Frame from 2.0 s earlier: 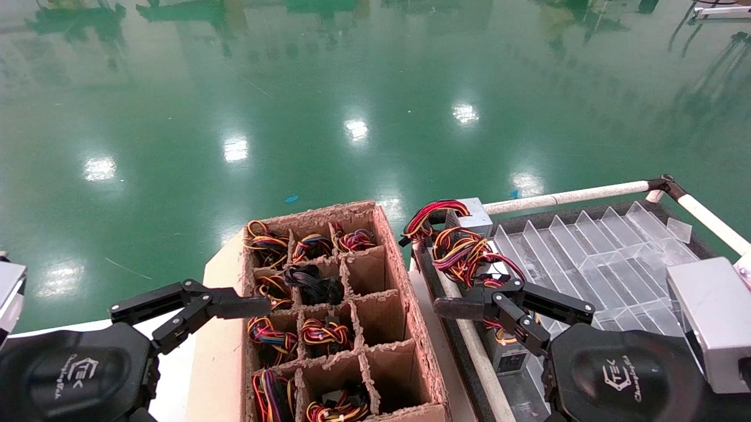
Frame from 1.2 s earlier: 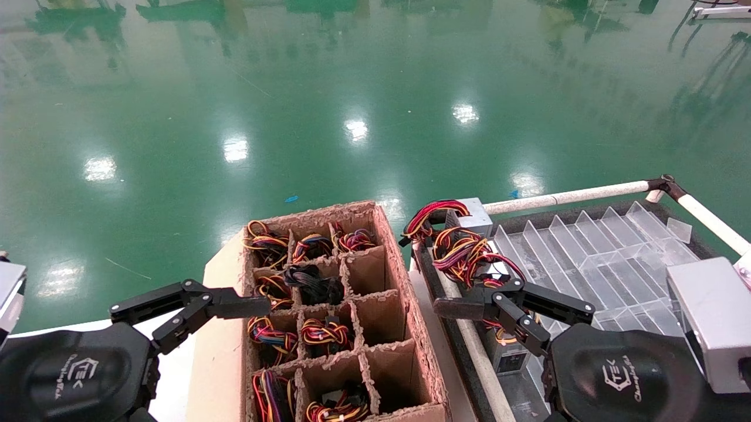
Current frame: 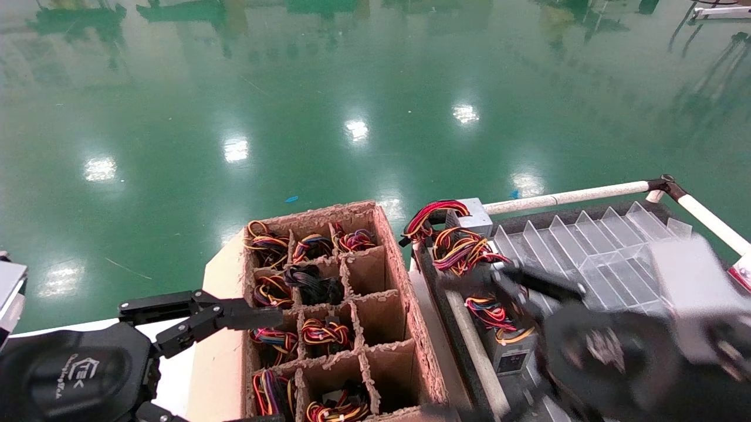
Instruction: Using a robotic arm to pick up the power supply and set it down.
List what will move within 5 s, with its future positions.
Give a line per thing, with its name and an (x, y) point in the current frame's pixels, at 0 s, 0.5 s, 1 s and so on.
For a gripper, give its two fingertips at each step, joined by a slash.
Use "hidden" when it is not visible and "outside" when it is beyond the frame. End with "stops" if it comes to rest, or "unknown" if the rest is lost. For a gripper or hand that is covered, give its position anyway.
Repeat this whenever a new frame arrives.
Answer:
grey power supply with coloured wires: (357, 251) (357, 251) (357, 251) (357, 251) (357, 251) (357, 251) (356, 250) (353, 242) (352, 216) (354, 172) (402, 157)
robot's left gripper: outside/(277, 313) (286, 393)/(288, 335) (291, 369)/(291, 354) (291, 365)/(291, 358) (291, 365)/(291, 358) (291, 367)/(291, 357) (289, 383)/(290, 342) (277, 418)/(280, 318) outside/(271, 306) stops
robot's right gripper: (432, 370)/(445, 288) (399, 291)/(418, 243) (369, 254)/(388, 215) (356, 248)/(377, 212) (350, 253)/(369, 222) (351, 253)/(362, 236) (356, 246)/(359, 242) (355, 226)/(356, 224) (354, 180)/(355, 179) (359, 107)/(361, 106) (417, 51)/(418, 49)

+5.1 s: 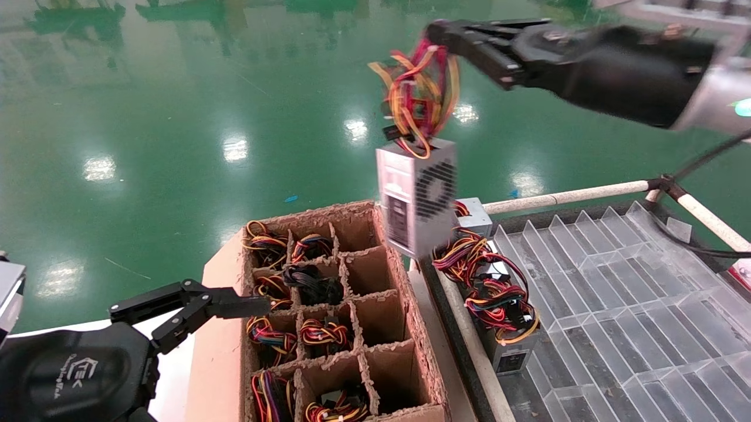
grey power supply with coloured wires: (418, 158) (534, 141) (614, 209) (592, 269) (571, 329) (567, 359) (575, 369) (583, 379) (598, 386) (614, 393) (620, 402)
robot's right gripper: (440, 46)/(442, 45) (569, 45)/(571, 43) (659, 100)/(661, 98) (670, 190)/(671, 187) (626, 264)/(626, 261) (587, 325)/(587, 321) (628, 355)/(628, 352) (696, 382)/(696, 378) (737, 401)/(737, 396) outside outside

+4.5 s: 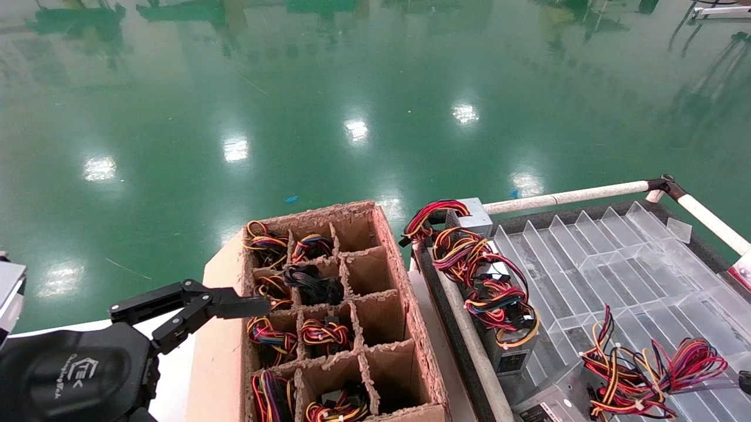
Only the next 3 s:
grey power supply with coloured wires: (614, 393) (620, 402) (626, 411) (606, 412) (579, 412) (570, 415) (563, 418)
robot's right gripper: outside outside outside (745, 404)/(744, 399) outside/(687, 419) outside/(672, 416) (637, 383)/(633, 351)

